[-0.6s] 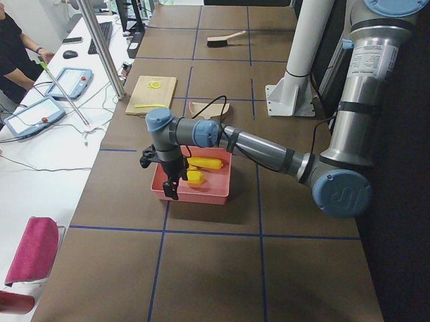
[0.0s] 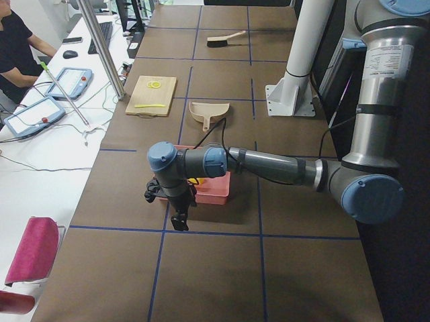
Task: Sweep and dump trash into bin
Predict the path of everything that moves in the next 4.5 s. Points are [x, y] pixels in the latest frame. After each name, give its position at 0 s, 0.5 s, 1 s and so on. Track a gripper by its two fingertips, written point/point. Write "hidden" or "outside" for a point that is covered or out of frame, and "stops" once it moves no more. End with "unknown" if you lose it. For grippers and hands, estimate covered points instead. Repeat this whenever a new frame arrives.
robot's left gripper: [190, 234]/[197, 212] [192, 235]/[196, 212] [191, 226]/[191, 203] [192, 245]/[191, 220] [186, 246]/[188, 221] stops

